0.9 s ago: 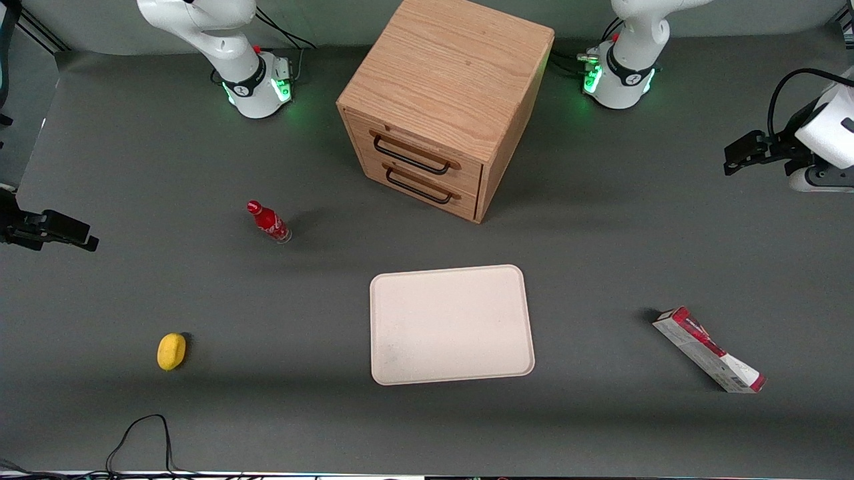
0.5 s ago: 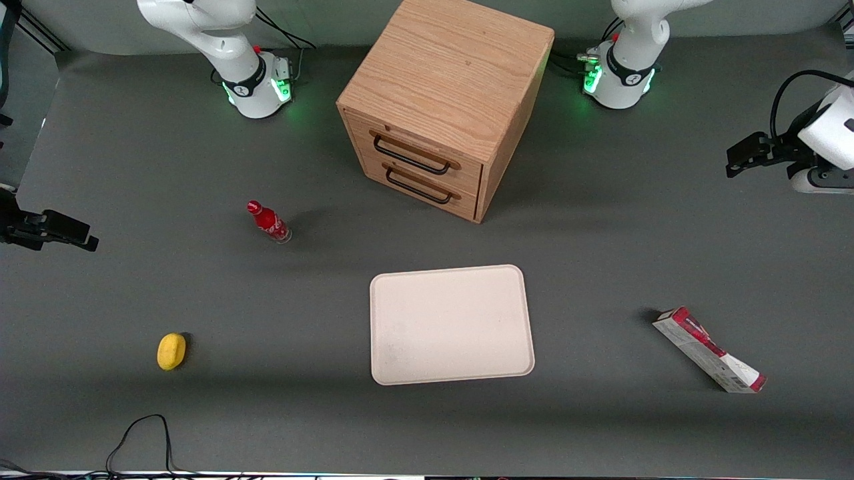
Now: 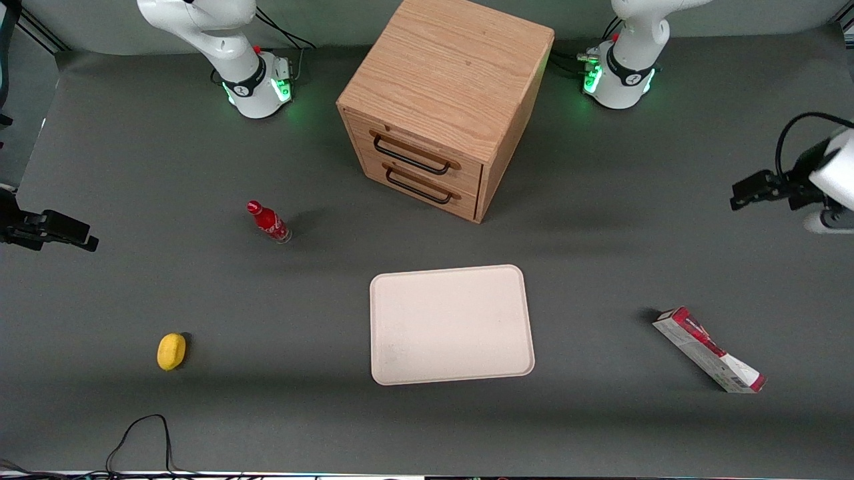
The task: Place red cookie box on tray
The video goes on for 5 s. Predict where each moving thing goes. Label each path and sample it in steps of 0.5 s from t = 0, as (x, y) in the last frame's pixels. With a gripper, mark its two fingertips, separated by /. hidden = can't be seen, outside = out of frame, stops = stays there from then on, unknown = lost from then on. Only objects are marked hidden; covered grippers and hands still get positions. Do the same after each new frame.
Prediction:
red cookie box: (709, 351) (709, 351) (709, 351) (709, 351) (709, 351) (720, 350) (680, 324) (566, 299) (511, 312) (514, 323) (514, 323)
gripper: (733, 205)/(787, 205) (751, 291)/(796, 277) (735, 361)/(771, 339) (702, 375)/(731, 353) (702, 361)/(713, 353) (718, 356)/(720, 354) (687, 331)/(690, 330) (551, 305)/(555, 306) (506, 319)/(509, 319) (509, 328)/(514, 328) (507, 339)/(543, 338)

